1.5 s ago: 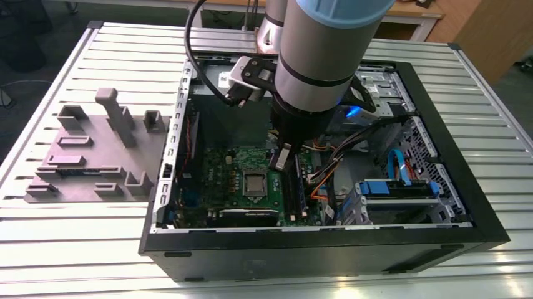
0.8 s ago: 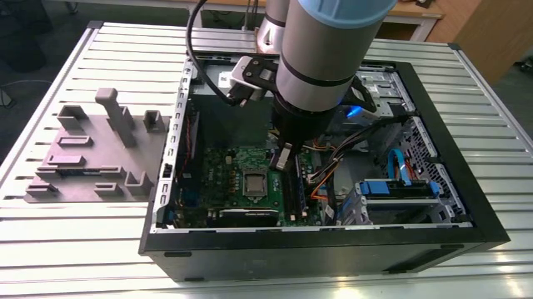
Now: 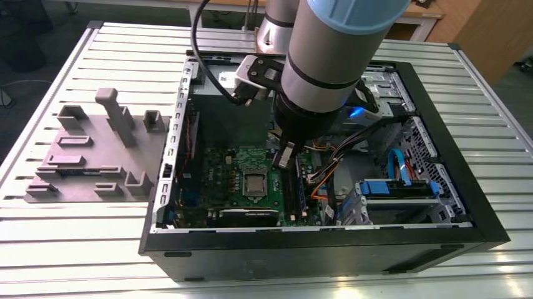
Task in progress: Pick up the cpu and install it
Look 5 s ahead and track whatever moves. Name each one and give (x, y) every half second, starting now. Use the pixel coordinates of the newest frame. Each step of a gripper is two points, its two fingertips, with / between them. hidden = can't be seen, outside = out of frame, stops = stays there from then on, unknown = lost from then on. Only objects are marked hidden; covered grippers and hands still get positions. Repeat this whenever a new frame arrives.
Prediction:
gripper: (288, 160)/(288, 160) (288, 156)/(288, 156) (288, 151)/(288, 151) (288, 151)/(288, 151) (288, 150)/(288, 150) (287, 149)/(287, 149) (287, 148)/(286, 148) (287, 149)/(287, 149) (287, 146)/(287, 146) stops

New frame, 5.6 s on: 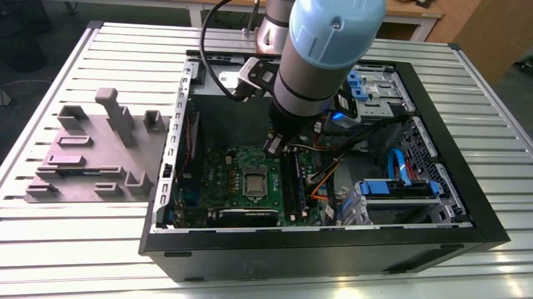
gripper: (282, 145)/(282, 145) (282, 146)/(282, 146) (281, 148)/(281, 148) (280, 149)/(280, 149) (280, 151)/(280, 151) (280, 153)/(280, 153) (279, 154)/(279, 154) stops

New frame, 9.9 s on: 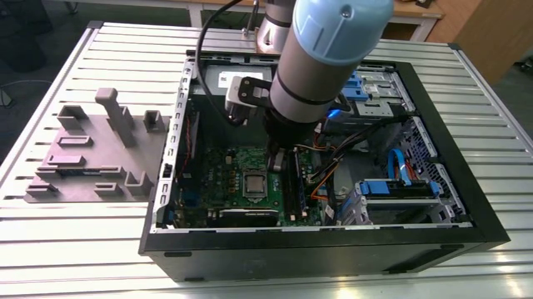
gripper: (273, 161)/(273, 161) (274, 164)/(274, 164) (274, 167)/(274, 167) (274, 169)/(274, 169) (276, 170)/(276, 170) (276, 172)/(276, 172) (276, 175)/(276, 175) stops

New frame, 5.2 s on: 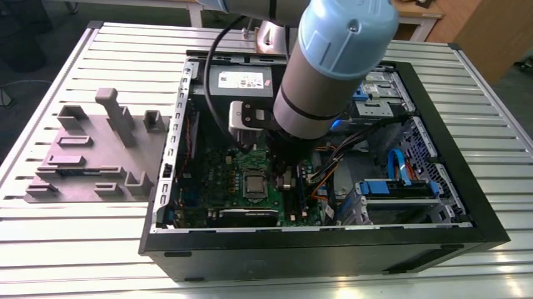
gripper: (275, 179)/(275, 180) (275, 182)/(275, 182) (275, 184)/(275, 184) (275, 186)/(275, 186) (275, 188)/(275, 188) (276, 190)/(276, 190) (276, 191)/(276, 191) stops

